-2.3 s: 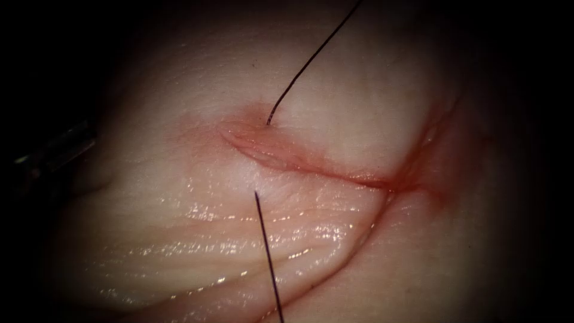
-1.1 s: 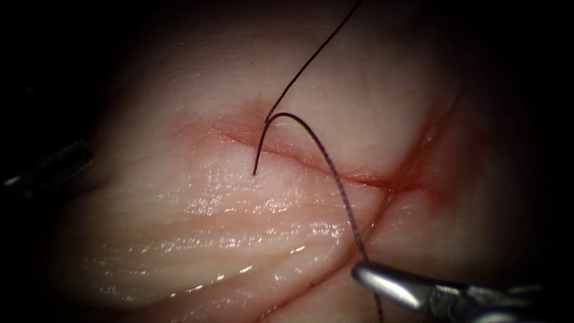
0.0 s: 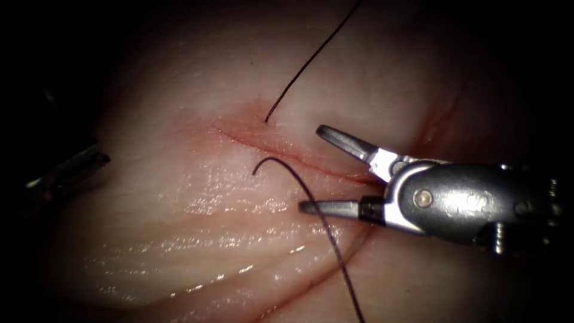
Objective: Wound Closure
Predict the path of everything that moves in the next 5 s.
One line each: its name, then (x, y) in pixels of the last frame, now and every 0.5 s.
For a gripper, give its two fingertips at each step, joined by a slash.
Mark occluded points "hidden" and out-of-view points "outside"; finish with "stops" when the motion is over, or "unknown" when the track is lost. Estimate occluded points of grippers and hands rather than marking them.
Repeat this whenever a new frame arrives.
dark suture thread: (291, 170) (263, 168) (242, 163) (278, 175) (275, 178) (274, 174) (279, 176) (303, 155) (328, 135) (333, 141) (327, 140)
curved suture needle: (56, 109) (70, 117) (79, 123) (79, 124) (83, 124) (87, 125) stops
left gripper: (99, 148)/(105, 161) (110, 151)/(116, 165) (117, 153)/(123, 168) (117, 155)/(124, 170) (121, 156)/(127, 171) (126, 157)/(131, 172) stops
right gripper: (317, 130)/(300, 207) (275, 152)/(265, 199) (247, 163)/(241, 194) (245, 141)/(235, 202) (272, 213)/(268, 239) outside (361, 293)/(361, 301) (356, 226)/(353, 268) (378, 144)/(367, 220) (397, 130)/(378, 204) (347, 140)/(328, 210)

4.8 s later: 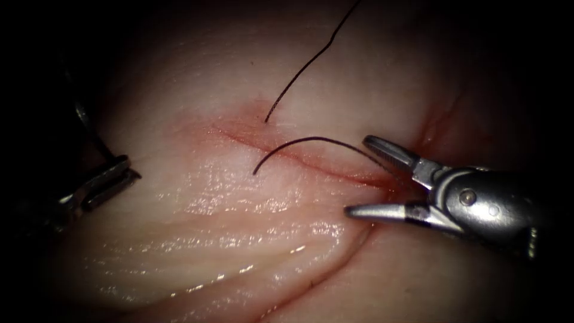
dark suture thread: (327, 139) (325, 142) (324, 144) (320, 151) (314, 161) (280, 177) (268, 165) (267, 164) (281, 176) (295, 185) (297, 190)
right gripper: (364, 140)/(345, 212) (321, 139)/(303, 208) (277, 138)/(261, 205) (258, 147)/(247, 192) (256, 161)/(253, 172) (284, 231)/(283, 244) outside outside (345, 240)/(341, 314) (306, 183)/(297, 262) (266, 164)/(260, 213)

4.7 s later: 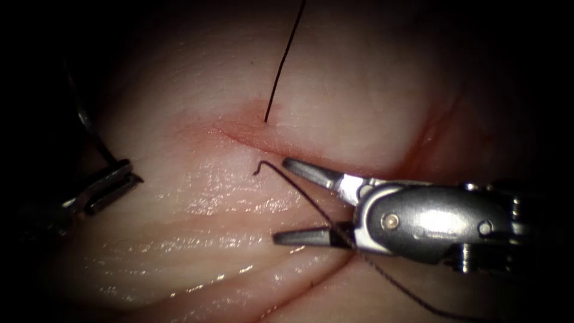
dark suture thread: (300, 188) (294, 192) (281, 201) (268, 214) (305, 206) (340, 187) (356, 181) (360, 184) (362, 188) (363, 193) (354, 201)
right gripper: (283, 162)/(274, 239) (255, 165)/(250, 196) (253, 209)/(252, 222) (262, 278)/(261, 292) (307, 224)/(303, 278) (350, 115)/(324, 185) (298, 73)/(262, 123) (279, 69)/(251, 103) (272, 71)/(257, 91) (266, 73)/(263, 80) (273, 52)/(270, 59)

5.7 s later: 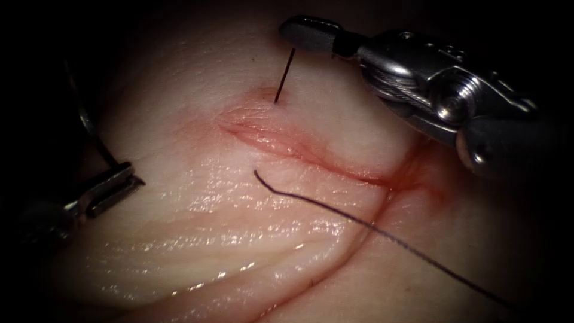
dark suture thread: (341, 212) (341, 204) (359, 155) (359, 151) (351, 149) (343, 148) (336, 146) stops
curved suture needle: (92, 131) (92, 129) (117, 20) hidden hidden hidden (311, 29) stops
left gripper: (131, 166)/(136, 181) (132, 164)/(137, 179) (159, 51)/(165, 68) outside outside outside outside (274, 85)/(276, 111) (426, 129)/(435, 211) (448, 187)/(442, 238) (476, 191)/(464, 241)
right gripper: (283, 23)/(280, 30) (287, 20)/(283, 28) (404, 11)/(376, 52) (436, 85)/(432, 97) (438, 86)/(428, 110) (440, 86)/(425, 123) (446, 88)/(428, 132) (462, 96)/(449, 129) (465, 98)/(452, 129) (457, 101)/(445, 132) (450, 105)/(438, 137)

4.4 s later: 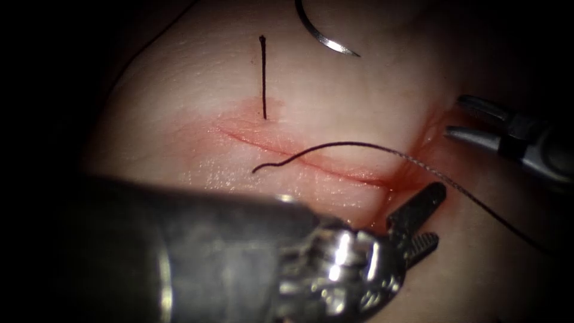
dark suture thread: (336, 144) (336, 144) (336, 144) (336, 144) (338, 159) (294, 175) (243, 176) (230, 175) (239, 193) (249, 203) (254, 195)
left gripper: (442, 187)/(437, 239) (473, 189)/(462, 238) (490, 196)/(475, 252) (511, 161)/(480, 234) (507, 198)/(500, 221) (425, 257)/(420, 271) (334, 275)/(328, 291) (315, 273)/(310, 290) (341, 259)/(321, 309) (365, 241)/(338, 313) (376, 219)/(359, 287)
right gripper: (458, 100)/(446, 131) (451, 105)/(439, 136) (446, 106)/(432, 138) (444, 107)/(431, 140) (443, 108)/(431, 139) (402, 119)/(393, 186) (299, 133)/(296, 221) (208, 125)/(213, 215) (187, 122)/(190, 169) (182, 110)/(183, 124) (177, 79)/(178, 92)

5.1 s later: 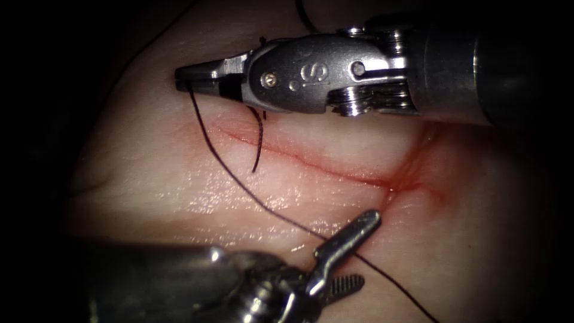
dark suture thread: (256, 193) (241, 190) (221, 185) (224, 197) (220, 188) (233, 184) (265, 177) (289, 174) (284, 179) (278, 184) (280, 169)
left gripper: (378, 214)/(363, 282) (341, 248)/(341, 263) (208, 255)/(211, 269) (41, 195)/(44, 210) (78, 234)/(82, 249) (115, 230)/(117, 244) (175, 182)/(177, 196) (230, 163)/(230, 177) (240, 170)/(239, 185) (250, 177)/(248, 192) (207, 70)/(210, 90)
right gripper: (176, 73)/(177, 85) (192, 76)/(193, 89) (223, 99)/(224, 112) (252, 144)/(252, 158) (319, 92)/(312, 178) (269, 59)/(268, 69) (217, 95)/(216, 108) (207, 98)/(206, 121) (208, 87)/(204, 135) (208, 76)/(201, 149) (209, 93)/(205, 168)

